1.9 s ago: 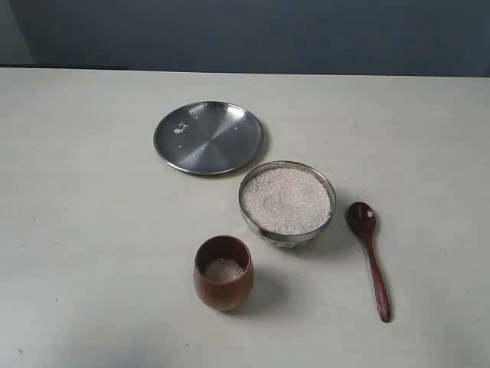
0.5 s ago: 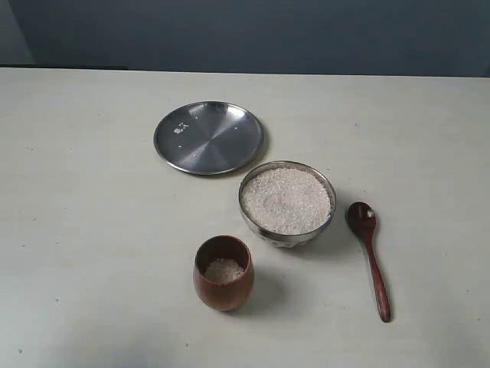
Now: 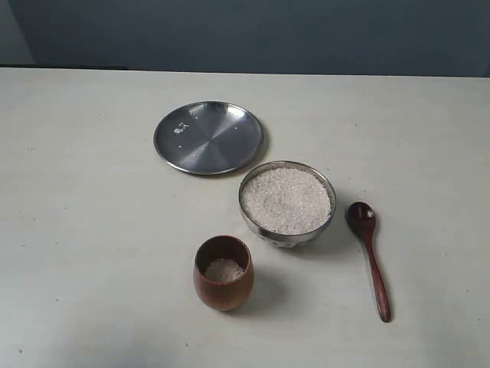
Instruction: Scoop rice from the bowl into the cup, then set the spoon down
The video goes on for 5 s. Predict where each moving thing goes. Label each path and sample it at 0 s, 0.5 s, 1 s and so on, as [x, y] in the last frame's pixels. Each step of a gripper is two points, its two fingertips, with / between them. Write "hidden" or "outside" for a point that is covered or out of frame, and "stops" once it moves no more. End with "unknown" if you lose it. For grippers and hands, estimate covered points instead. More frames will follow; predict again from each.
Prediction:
dark red wooden spoon: [371, 254] [371, 254] [371, 254] [371, 254] [371, 254] [371, 254] [371, 254] [366, 253] [369, 231] [396, 171] [386, 154]
black robot gripper: outside outside outside [452, 162]/[453, 148] [413, 210]/[413, 199] [379, 262]/[394, 255] [369, 283]/[398, 278] [367, 282]/[388, 278] [378, 257]/[387, 253] [404, 197]/[412, 192] [400, 181]/[408, 174]

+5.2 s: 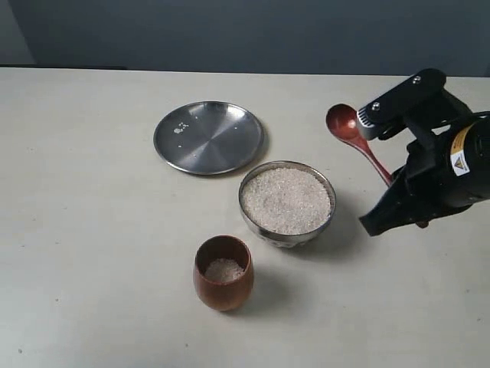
dark red wooden spoon: [373, 159] [369, 163] [381, 151] [349, 173] [333, 177] [323, 195] [322, 208] [322, 219] [324, 211] [312, 213] [302, 204]
black robot gripper: [389, 186]/[397, 179] [386, 188]/[394, 180] [402, 172]/[409, 165] [367, 184]/[372, 176] [351, 185]/[355, 177] [342, 203]/[346, 195] [340, 220]/[345, 212] [339, 235]/[345, 228] [343, 231]/[349, 223] [331, 234]/[338, 227] [320, 227]/[327, 220]

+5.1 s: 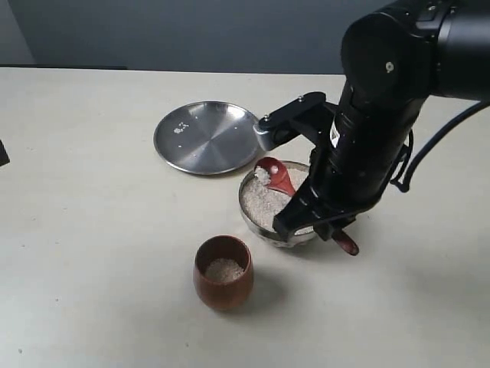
dark red wooden spoon: [300, 202] [294, 203] [286, 217] [284, 226] [271, 243] [270, 248] [272, 251] [273, 252] [272, 244] hidden hidden
black robot gripper: [318, 225]/[325, 219] [311, 227]/[319, 220] [303, 244]/[312, 238] [306, 255]/[314, 248] [299, 271]/[306, 264] [299, 275]/[306, 267] [302, 276]/[309, 268] [305, 274]/[311, 266] [305, 261]/[310, 253] [310, 254]/[315, 246] [309, 251]/[313, 243]

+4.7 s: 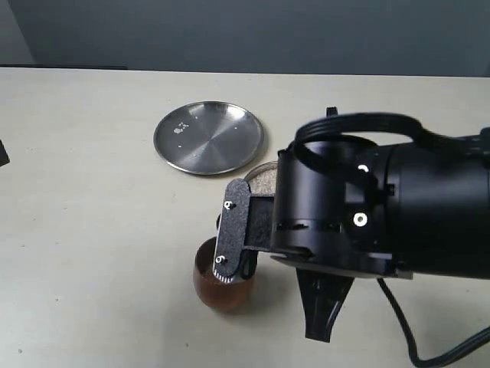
dark red wooden spoon: hidden hidden hidden [254, 163] [245, 79] [219, 66] [215, 87] [210, 108] [206, 126] [205, 131] [204, 132]
black robot gripper: [310, 251]/[315, 242] [308, 251]/[312, 243] [289, 232]/[295, 224] [276, 194]/[283, 188] [258, 113]/[267, 109] [225, 95]/[234, 92] [220, 112]/[228, 109] [214, 129]/[222, 127] [208, 139]/[217, 137] [203, 123]/[220, 119] [215, 105]/[236, 104]

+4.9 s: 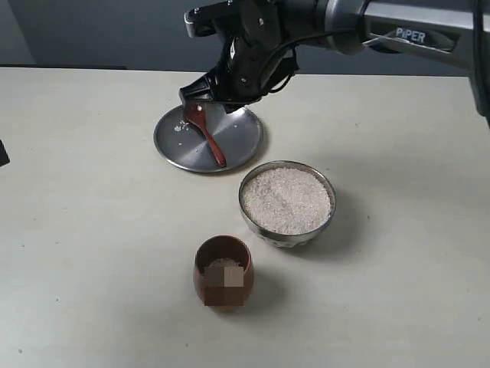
black robot gripper: [211, 103]/[232, 101] [242, 123]/[260, 126] [292, 162]/[301, 158] [343, 199]/[344, 187] [378, 215]/[377, 200] [381, 220]/[380, 205] [384, 225]/[382, 210] stops

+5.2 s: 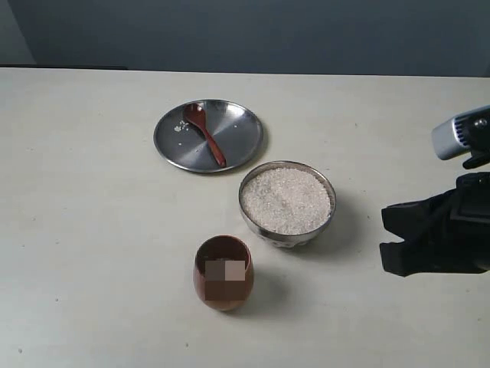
black robot gripper: [384, 225]/[383, 211] [384, 225]/[383, 210] [383, 224]/[382, 209] [383, 224]/[381, 209] [383, 224]/[381, 209] [383, 224]/[381, 209] [383, 224]/[381, 209] [383, 224]/[381, 209] [383, 224]/[381, 209] [383, 224]/[381, 209] [444, 179]/[448, 162]

